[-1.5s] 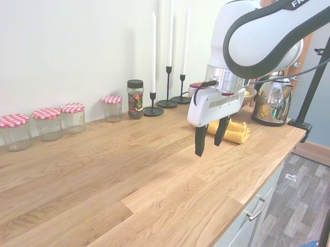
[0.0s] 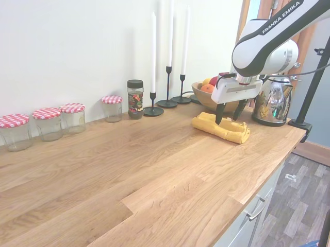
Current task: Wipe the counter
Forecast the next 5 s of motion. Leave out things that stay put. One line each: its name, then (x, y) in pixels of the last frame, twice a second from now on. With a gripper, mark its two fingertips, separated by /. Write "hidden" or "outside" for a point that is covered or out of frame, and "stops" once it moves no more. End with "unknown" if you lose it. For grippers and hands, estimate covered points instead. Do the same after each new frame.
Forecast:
yellow folded towel: (221, 128) (221, 128) (221, 128) (221, 128) (220, 128) (220, 128) (210, 130) (184, 140) (168, 149) (162, 155) (157, 160)
robot gripper: (218, 124)/(235, 120) (218, 126)/(235, 122) (219, 129)/(236, 124) (220, 129)/(234, 125) (223, 129)/(232, 125) (224, 129)/(232, 125) (214, 131)/(222, 126) (189, 142)/(196, 135) (173, 151)/(181, 143) (168, 156)/(176, 148) (163, 161)/(171, 152)

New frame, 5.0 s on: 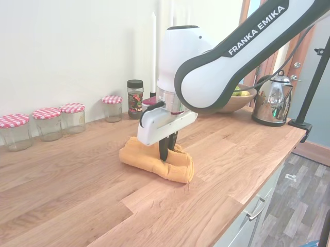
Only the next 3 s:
yellow folded towel: (157, 160) (187, 142) (215, 132) (226, 129) (228, 129) stops
robot gripper: (163, 161)/(171, 152) (192, 143)/(200, 136) (219, 134)/(226, 128) (230, 131)/(238, 126) (232, 131)/(240, 126) (232, 130)/(243, 126) (230, 127)/(244, 125)

